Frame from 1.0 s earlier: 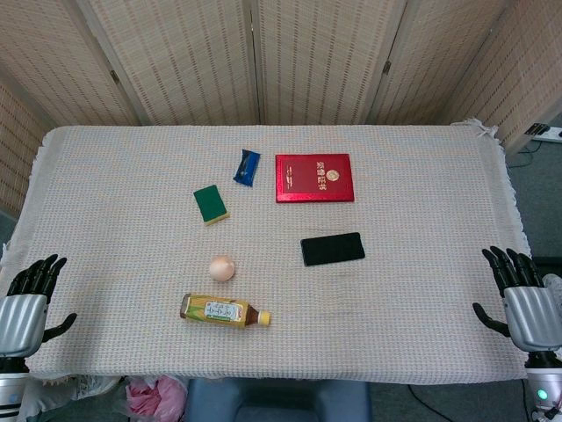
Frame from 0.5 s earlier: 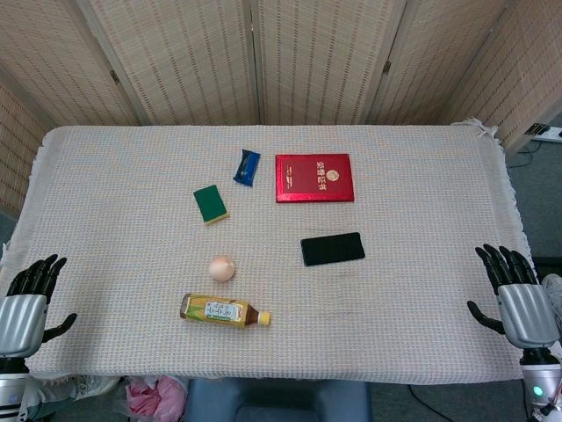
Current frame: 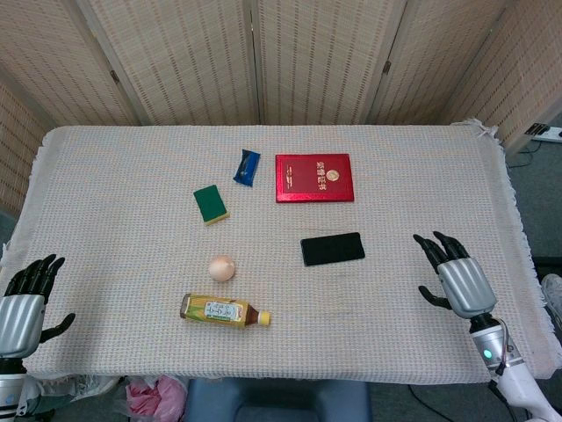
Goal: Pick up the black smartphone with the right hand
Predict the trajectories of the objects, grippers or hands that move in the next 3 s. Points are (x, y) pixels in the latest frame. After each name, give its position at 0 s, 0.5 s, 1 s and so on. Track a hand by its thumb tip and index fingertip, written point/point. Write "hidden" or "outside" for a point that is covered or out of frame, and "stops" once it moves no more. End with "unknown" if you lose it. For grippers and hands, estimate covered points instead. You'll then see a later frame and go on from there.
left robot hand: (73, 315)/(63, 259) (64, 318)/(53, 262) (59, 321)/(47, 265) stops
right robot hand: (421, 288)/(414, 236) (362, 272)/(348, 232) (341, 265)/(331, 235) (340, 265)/(331, 235) (338, 263)/(330, 235) (338, 258)/(330, 237) (343, 261)/(335, 244)

